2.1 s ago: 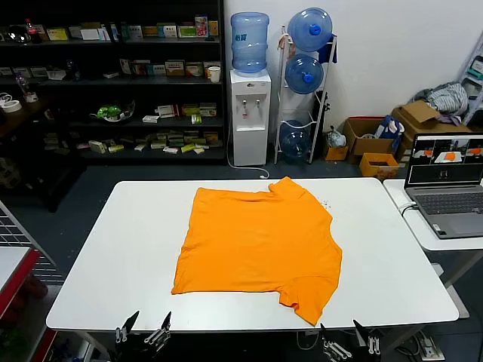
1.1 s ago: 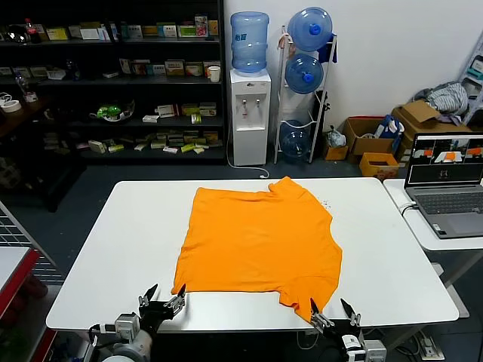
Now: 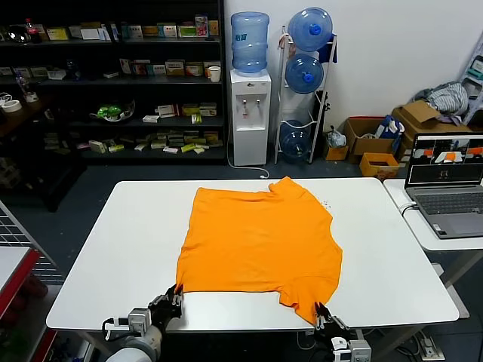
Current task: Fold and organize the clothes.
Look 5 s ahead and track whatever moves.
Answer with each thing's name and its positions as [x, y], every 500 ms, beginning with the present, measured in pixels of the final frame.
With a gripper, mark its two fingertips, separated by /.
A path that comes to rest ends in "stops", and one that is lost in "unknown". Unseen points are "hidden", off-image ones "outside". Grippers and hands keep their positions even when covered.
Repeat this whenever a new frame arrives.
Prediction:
orange T-shirt: [262, 246] [262, 250] [263, 254] [263, 247] [263, 236] [263, 235] [263, 235] [263, 235] [263, 235] [263, 235] [259, 239]
robot's left gripper: [175, 284]/[182, 284] [177, 286]/[179, 286] [175, 293]/[177, 293] [181, 274]/[183, 274] [186, 246]/[188, 246] [180, 236]/[189, 236] [164, 253]/[188, 251] [164, 263]/[191, 261] [168, 262]/[190, 260] [178, 260]/[185, 259] [174, 260]/[176, 260]
robot's right gripper: [320, 304]/[317, 304] [325, 306]/[322, 306] [334, 311]/[332, 311] [336, 272]/[333, 272] [322, 242]/[320, 242] [322, 237]/[308, 238] [346, 251]/[318, 252] [348, 266]/[320, 266] [344, 270]/[322, 270] [337, 270]/[332, 270] [343, 271]/[340, 271]

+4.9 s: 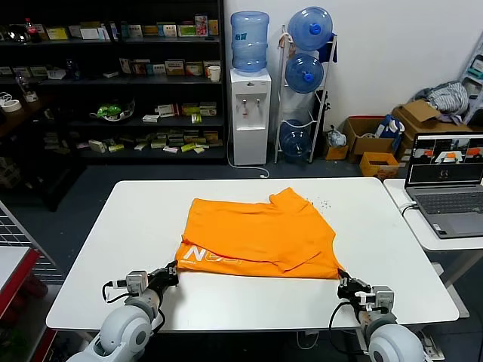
orange T-shirt: [260, 237] [255, 248] [257, 261] [257, 266] [257, 266] [257, 266] [257, 266] [257, 266] [257, 266] [257, 264] [256, 269]
robot's left gripper: [176, 260]/[178, 260] [166, 269]/[167, 268] [163, 298]/[171, 297] [148, 272]/[174, 269] [166, 223]/[190, 220] [176, 222]/[199, 220] [178, 223]/[201, 222] [184, 223]/[195, 223] [190, 221]/[191, 221] [184, 217]/[186, 217] [182, 227]/[184, 227]
robot's right gripper: [341, 271]/[339, 271] [350, 284]/[348, 283] [357, 305]/[347, 305] [360, 263]/[333, 263] [324, 211]/[300, 209] [311, 211]/[288, 211] [304, 214]/[287, 214] [295, 220]/[291, 220] [295, 212]/[293, 212] [306, 213]/[304, 213] [316, 230]/[314, 230]

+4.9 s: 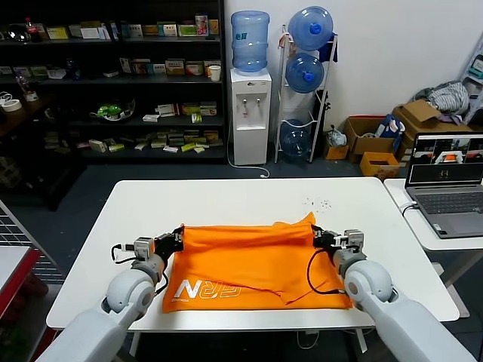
orange T-shirt: [256, 268] [256, 274] [259, 279] [260, 280] [260, 280] [253, 279] [219, 275] [184, 270] [162, 267] [181, 269] [189, 269]
robot's left gripper: [182, 224]/[183, 225] [185, 239]/[186, 239] [180, 249]/[188, 250] [166, 258]/[190, 260] [169, 266]/[192, 267] [179, 267]/[186, 267] [177, 263]/[179, 263] [127, 252]/[129, 252] [87, 240]/[89, 241] [151, 254]/[153, 254] [195, 247]/[197, 247]
robot's right gripper: [314, 227]/[312, 227] [322, 241]/[319, 241] [331, 253]/[319, 254] [351, 255]/[323, 257] [357, 256]/[329, 258] [359, 256]/[330, 258] [357, 256]/[328, 258] [348, 252]/[320, 254] [342, 252]/[314, 254] [346, 256]/[318, 257] [346, 259]/[318, 260]

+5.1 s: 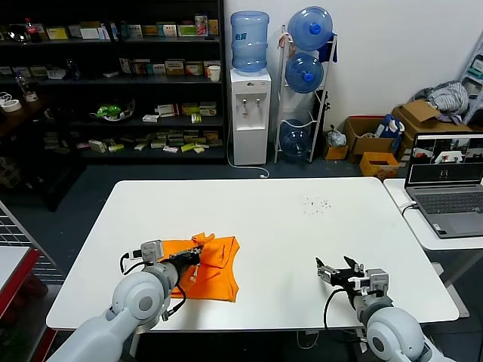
orange T-shirt: [191, 269] [191, 269] [191, 269] [191, 269] [191, 269] [191, 269] [193, 269] [195, 268] [167, 263] [129, 256] [122, 253]
robot's left gripper: [199, 247]/[201, 246] [205, 249]/[216, 247] [161, 248]/[187, 245] [139, 257]/[163, 260] [140, 259]/[162, 263] [150, 261]/[160, 263] [158, 263]/[159, 263] [166, 255]/[167, 255] [137, 242]/[139, 242] [89, 231]/[90, 232] [97, 229]/[99, 230]
robot's right gripper: [345, 258]/[317, 260] [344, 258]/[316, 260] [342, 258]/[314, 259] [344, 258]/[316, 259] [345, 259]/[317, 260] [348, 258]/[319, 259] [349, 257]/[320, 258] [349, 254]/[321, 255] [346, 246]/[318, 247] stops

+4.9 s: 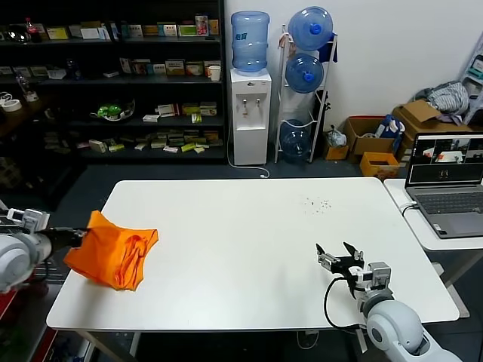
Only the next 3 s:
orange T-shirt: [111, 253] [165, 252] [232, 256] [253, 256] stops
robot's left gripper: [83, 228]/[85, 228] [183, 242]/[184, 241] [264, 242]/[265, 242] [289, 240]/[291, 239] [281, 231]/[292, 229] [174, 218]/[198, 214] [113, 238]/[143, 238]
robot's right gripper: [345, 244]/[317, 245] [355, 251]/[326, 251] [366, 257]/[336, 255] [365, 256]/[336, 254] [366, 248]/[336, 247] [384, 236]/[354, 237] [408, 242]/[376, 243]

